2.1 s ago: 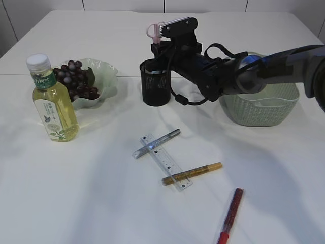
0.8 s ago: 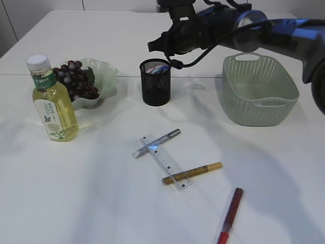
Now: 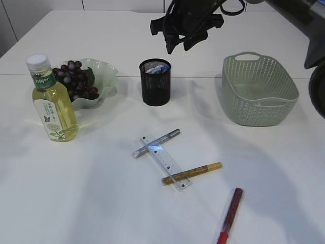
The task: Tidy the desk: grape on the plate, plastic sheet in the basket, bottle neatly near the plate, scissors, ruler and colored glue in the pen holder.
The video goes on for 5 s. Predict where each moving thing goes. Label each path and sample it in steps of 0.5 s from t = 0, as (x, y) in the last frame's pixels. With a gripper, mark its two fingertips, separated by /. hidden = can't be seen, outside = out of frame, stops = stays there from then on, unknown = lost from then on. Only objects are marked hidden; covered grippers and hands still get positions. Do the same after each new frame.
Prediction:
robot's right gripper: (169, 50)/(185, 47) (141, 52)/(158, 48) (134, 71)/(150, 65) (139, 97)/(155, 91) (142, 123)/(158, 116) (142, 137)/(160, 129) (147, 150)/(165, 141) (148, 150)/(167, 139) (149, 156)/(169, 144) (151, 160)/(171, 148) (152, 162)/(171, 150)

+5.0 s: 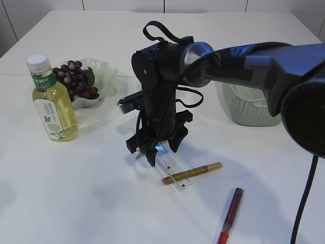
clear plastic ruler: (166, 162) (166, 162) (166, 162) (166, 162) (165, 160) (163, 158) (160, 145) (164, 145) (164, 135) (162, 117) (156, 82)
robot's right gripper: (152, 162)/(171, 150) (152, 162)/(171, 150) (152, 164)/(171, 152) (156, 162)/(168, 155) (157, 162)/(168, 155) (152, 157)/(164, 150) (149, 146)/(161, 139) (149, 142)/(160, 135) (156, 137)/(168, 130) (151, 117)/(162, 109) (121, 66)/(133, 59)

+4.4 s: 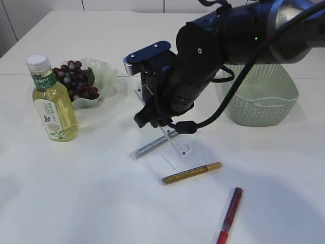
clear plastic ruler: (162, 121) (156, 86) (150, 50) (145, 21) (142, 21) (150, 25) (152, 33) (153, 37) (153, 37) (158, 69) (160, 77)
robot's right gripper: (154, 124)/(165, 116) (125, 73)/(137, 65) (118, 34)/(131, 27) (136, 14)/(149, 8) (135, 19)/(147, 13) (143, 20)/(155, 15) (146, 31)/(156, 26) (146, 42)/(156, 37) (146, 42)/(156, 37) (144, 42)/(158, 36) (147, 31)/(163, 25)

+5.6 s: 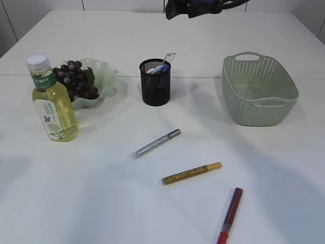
robot's left gripper: outside outside outside outside/(7, 84) (93, 88)/(111, 97) (139, 104)/(154, 113) (144, 128)/(156, 137) (151, 131)/(163, 140) (156, 133)/(167, 142) (154, 139)/(164, 149) (155, 141)/(164, 150)
robot's right gripper: (168, 13)/(187, 12) (189, 65)/(210, 63) (189, 65)/(209, 63) (219, 80)/(241, 76) (286, 141)/(312, 135) (321, 179)/outside outside outside stops

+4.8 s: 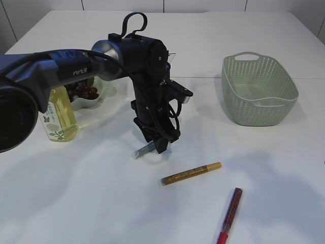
silver glitter glue pen: (156, 143) (156, 144) (156, 144) (157, 145) (157, 145) (158, 145) (163, 145) (165, 145) (162, 141) (152, 135) (147, 109)
robot's left gripper: (155, 141)/(164, 150) (155, 142)/(163, 150) (156, 142)/(163, 149) (156, 143)/(161, 148) (158, 144)/(160, 147) (158, 144)/(160, 146) (165, 144)/(167, 145) (168, 144)/(170, 146) (166, 137)/(169, 138) (155, 133)/(158, 134) (137, 141)/(140, 143)

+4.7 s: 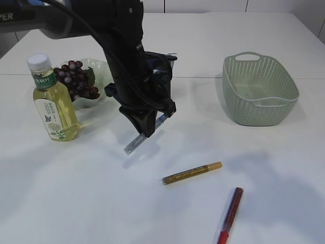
silver glitter glue pen: (147, 133) (148, 96) (148, 60) (147, 19) (152, 18) (151, 31) (151, 44) (152, 56) (153, 71) (152, 77) (152, 77)
robot's left gripper: (151, 132)/(154, 133) (137, 138)/(140, 139) (157, 88)/(161, 89) (149, 17)/(152, 18) (156, 17)/(159, 17) (155, 34)/(158, 35) (155, 44)/(158, 44) (155, 50)/(159, 50) (154, 51)/(161, 51) (152, 45)/(161, 45) (137, 56)/(148, 57)

